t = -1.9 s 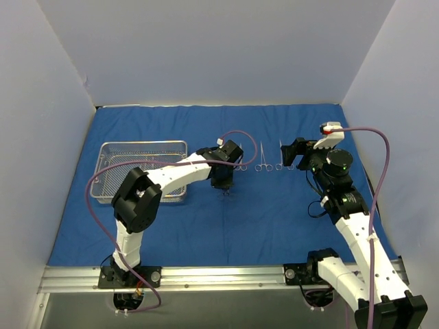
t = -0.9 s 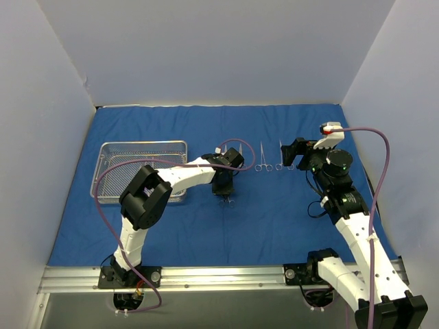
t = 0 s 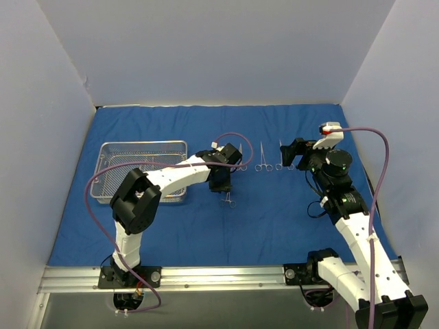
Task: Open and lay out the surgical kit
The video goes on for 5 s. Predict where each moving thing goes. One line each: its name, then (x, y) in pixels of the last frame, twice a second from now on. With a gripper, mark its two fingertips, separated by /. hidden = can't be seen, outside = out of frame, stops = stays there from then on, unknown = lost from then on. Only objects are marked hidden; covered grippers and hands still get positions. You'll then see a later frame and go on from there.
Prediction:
left gripper: (220, 193)/(226, 193) (223, 198)/(227, 198) (223, 199)/(227, 199) (221, 201)/(225, 201) (219, 202)/(223, 202) (219, 199)/(223, 199) (225, 184)/(230, 184) (227, 187)/(231, 187) (227, 188)/(232, 188) (225, 185)/(232, 185) (222, 180)/(232, 180)

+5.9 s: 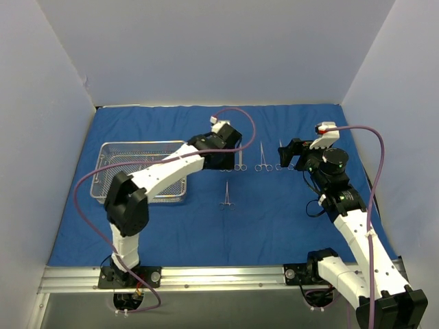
left gripper: (215, 171)/(233, 171) (177, 164)/(193, 161) (138, 171)/(151, 168) (145, 174)/(153, 173) (149, 173)/(154, 172) (151, 172)/(154, 172) (146, 163)/(153, 161) (147, 162)/(154, 161) (147, 168)/(154, 167) (146, 173)/(153, 172) (147, 175)/(151, 174)

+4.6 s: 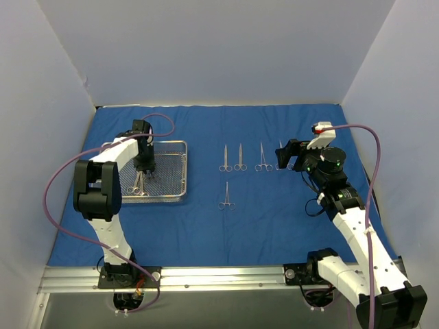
steel forceps: (152, 173) (150, 172) (151, 171) (150, 162) (165, 161) (212, 177) (239, 192) (245, 196) stops
left gripper: (145, 174)/(153, 173) (147, 175)/(151, 175) (149, 175)/(152, 174) (148, 166)/(151, 165) (164, 164)/(166, 163) (210, 179)/(213, 179) (238, 195)/(241, 195) (244, 199)/(246, 199) (243, 200)/(246, 200) (242, 200)/(248, 200) (237, 191)/(249, 191)

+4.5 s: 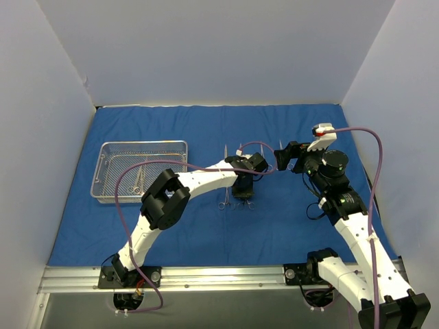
steel surgical scissors: (141, 184) (141, 184) hidden (141, 184) (142, 184) (147, 182) (156, 178) (164, 175) (164, 176) (163, 175) (162, 165)
left gripper: (242, 200)/(248, 200) (237, 190)/(249, 190) (217, 172)/(235, 172) (147, 178)/(164, 174) (136, 184)/(146, 182) (145, 185)/(150, 183) (154, 180)/(158, 179) (162, 176)/(166, 176) (161, 178)/(167, 177) (162, 178)/(165, 178) (161, 168)/(164, 167)

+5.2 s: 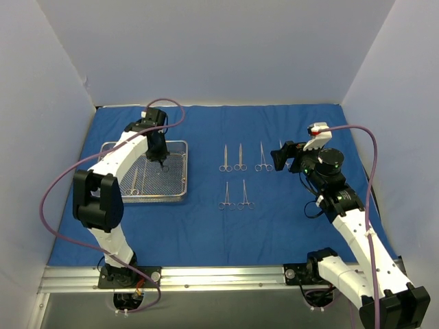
steel surgical scissors: (161, 160) (212, 169) (256, 182) (265, 193) stops
left gripper: (160, 163)/(163, 162) (211, 173)/(214, 173) (255, 186)/(258, 186) (264, 196)/(266, 196) (263, 197)/(268, 197) (262, 194)/(271, 193) (261, 189)/(274, 188) (258, 182)/(276, 181) (203, 166)/(221, 164) (125, 164)/(143, 159) (124, 176)/(137, 172)
right gripper: (276, 171)/(271, 151) (288, 171)/(284, 149) (299, 173)/(297, 148) (304, 178)/(304, 153) (304, 178)/(304, 153) (305, 178)/(305, 152) (307, 177)/(307, 150) (309, 177)/(308, 149) (306, 177)/(304, 149) (298, 177)/(294, 152) (296, 178)/(292, 153)

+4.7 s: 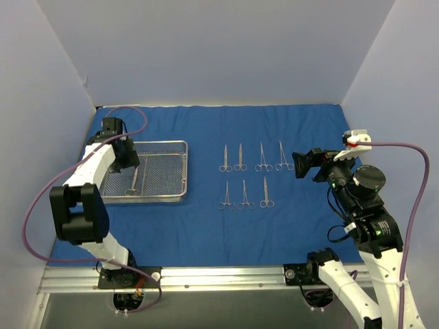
steel surgical scissors: (134, 184) (134, 184) (134, 184) (136, 184) (139, 173) (154, 167) (174, 165) (181, 166) (184, 166) (184, 167) (190, 162)
left gripper: (121, 172)/(139, 167) (127, 178)/(136, 175) (131, 184)/(136, 182) (134, 183)/(137, 182) (137, 171)/(140, 170) (153, 164)/(156, 163) (172, 162)/(175, 161) (179, 162)/(182, 161) (182, 162)/(185, 162) (176, 159)/(191, 154) (185, 152)/(185, 136)
right gripper: (296, 178)/(293, 153) (296, 178)/(292, 154) (295, 178)/(291, 154) (295, 179)/(291, 154) (281, 171)/(273, 152) (247, 174)/(236, 160) (206, 183)/(193, 173) (191, 180)/(178, 173) (180, 176)/(178, 174) (180, 176)/(179, 173) (187, 171)/(185, 169)

